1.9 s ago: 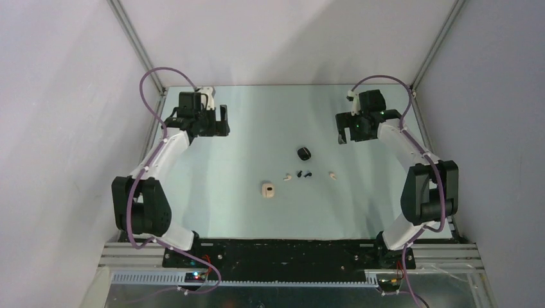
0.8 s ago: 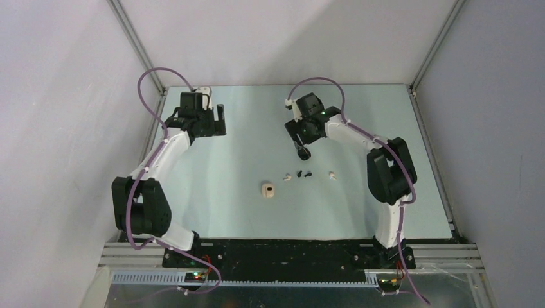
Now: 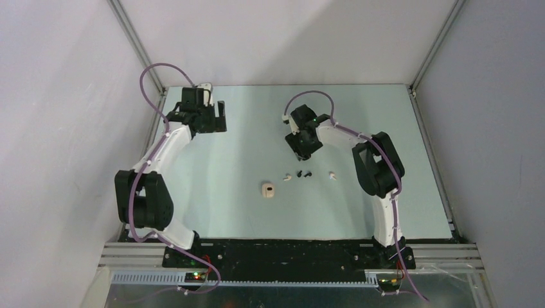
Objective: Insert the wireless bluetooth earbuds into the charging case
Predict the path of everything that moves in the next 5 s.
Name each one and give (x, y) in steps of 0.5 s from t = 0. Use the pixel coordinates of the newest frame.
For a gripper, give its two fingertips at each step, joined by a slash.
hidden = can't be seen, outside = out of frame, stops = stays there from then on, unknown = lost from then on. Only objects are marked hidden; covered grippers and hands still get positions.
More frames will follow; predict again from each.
black charging case: (304, 153) (300, 141) (289, 109) (280, 84) (279, 83) (279, 84) (278, 96) (270, 123) (269, 128) stops
robot's left gripper: (205, 128)/(226, 126) (208, 123)/(228, 122) (236, 89)/(251, 91) (271, 79)/(279, 87) (276, 81)/(280, 84) (278, 82)/(282, 86) (277, 102)/(277, 102) (267, 126)/(267, 127) stops
robot's right gripper: (300, 159)/(311, 152) (302, 158)/(311, 153) (300, 110)/(308, 102) (279, 93)/(285, 81) (278, 90)/(284, 78) (277, 90)/(283, 77) (287, 111)/(296, 84) (300, 118)/(303, 98) (278, 129)/(277, 112) (275, 136)/(274, 122) (273, 136)/(273, 128)

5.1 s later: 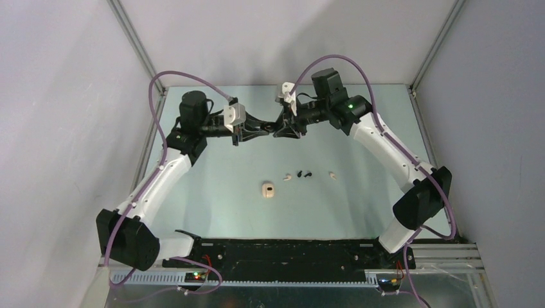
black charging case: (269, 127) (272, 128) (274, 128) (274, 126) (275, 126) (276, 123) (277, 122) (278, 119) (269, 111) (260, 110) (258, 114)
robot's left gripper: (269, 128)/(269, 131) (269, 121)/(271, 132) (271, 123)/(273, 134) (273, 127)/(274, 133) (274, 129)/(274, 133) (276, 127)/(276, 131) (277, 128)/(277, 132) (276, 125)/(276, 129) (267, 117)/(268, 121) (260, 117)/(261, 120) (259, 121)/(261, 124)
robot's right gripper: (273, 135)/(273, 128) (275, 134)/(275, 129) (278, 134)/(278, 129) (276, 133)/(277, 127) (276, 136)/(278, 124) (281, 123)/(284, 111) (283, 117)/(287, 105) (295, 111)/(300, 98) (311, 151)/(313, 144) (313, 174)/(315, 168) (307, 169)/(308, 163)

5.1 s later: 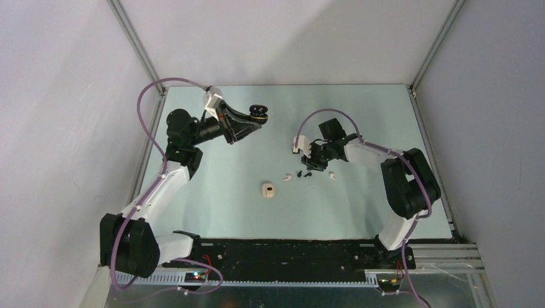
robot's right gripper: (307, 168)/(308, 162) (308, 172)/(308, 166) (312, 170)/(312, 165) (312, 176)/(315, 172) (311, 182)/(313, 179) (310, 181)/(312, 178) (308, 176)/(310, 173) (307, 176)/(309, 171) (306, 175)/(307, 170) (307, 173)/(308, 170) (318, 121)/(320, 118)

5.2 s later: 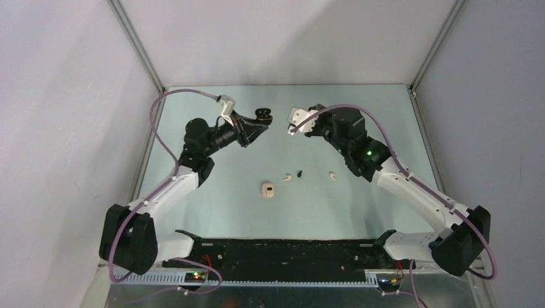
black earbud 1: hidden (294, 107) (285, 106) (280, 110) (279, 113) hidden hidden hidden hidden hidden hidden
robot's left gripper: (265, 123)/(267, 125) (273, 118)/(275, 121) (273, 120)/(275, 122) (273, 122)/(275, 125) (273, 123)/(276, 126) (273, 126)/(275, 129) stops
robot's right gripper: (316, 109)/(317, 106) (295, 107)/(297, 104) (289, 105)/(290, 102) (282, 110)/(283, 108) (280, 113)/(281, 111) (280, 113)/(281, 111) (279, 115)/(279, 113) (280, 116)/(280, 114) (280, 122)/(280, 120) (279, 126)/(279, 122) (279, 131)/(277, 122)

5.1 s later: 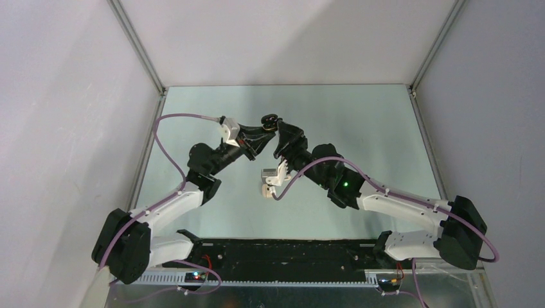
black charging case: (270, 123) (273, 125) (278, 133) (279, 135) (278, 134) (277, 133) (277, 133) (272, 129) (258, 120) (250, 121) (248, 122)
black earbud 1: hidden (281, 124) (286, 134) (287, 135) (285, 134) (284, 134) hidden hidden hidden hidden hidden
robot's left gripper: (272, 129)/(275, 132) (274, 131)/(276, 134) (279, 139)/(280, 143) (279, 141)/(280, 145) (279, 140)/(280, 144) (278, 139)/(279, 143) (278, 140)/(280, 143) (273, 133)/(275, 137) (259, 128)/(261, 130) (251, 129)/(253, 131) (249, 128)/(251, 130)
robot's right gripper: (280, 134)/(277, 123) (288, 148)/(292, 119) (295, 135)/(304, 110) (292, 142)/(299, 119) (289, 137)/(296, 115) (287, 137)/(293, 116) (283, 139)/(290, 119) (302, 145)/(308, 123) (305, 163)/(306, 149) (299, 162)/(299, 153) (298, 167)/(298, 158)

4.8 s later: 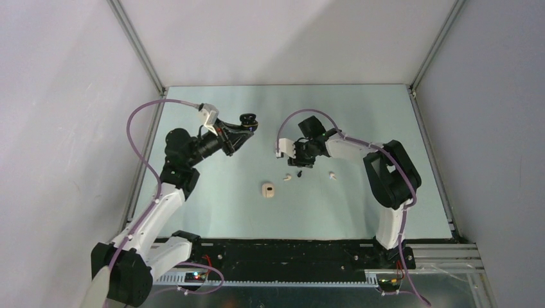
black charging case: (249, 122) (246, 123) (246, 122) (245, 121) (240, 117) (236, 116) (233, 116) (233, 116) (234, 115) (250, 113) (266, 111)
black earbud 2: (299, 174) (299, 174) (300, 178) (300, 179) (300, 179) (300, 179) (300, 179) (300, 179) (300, 174) (303, 152) hidden
robot's left gripper: (250, 129)/(252, 131) (248, 130)/(250, 132) (247, 128)/(250, 131) (248, 128)/(250, 130) (242, 124)/(245, 126) (238, 124)/(241, 125) (236, 122)/(239, 124) (235, 122)/(238, 124) (236, 123)/(239, 124) (255, 112)/(257, 114) (270, 118)/(271, 121)
robot's right gripper: (298, 166)/(298, 157) (300, 170)/(299, 161) (302, 177)/(301, 168) (306, 179)/(305, 167) (295, 172)/(298, 165) (297, 177)/(301, 171) (296, 177)/(300, 173) (296, 179)/(300, 175) (298, 176)/(298, 176) (298, 123)/(298, 123) (263, 103)/(263, 103)

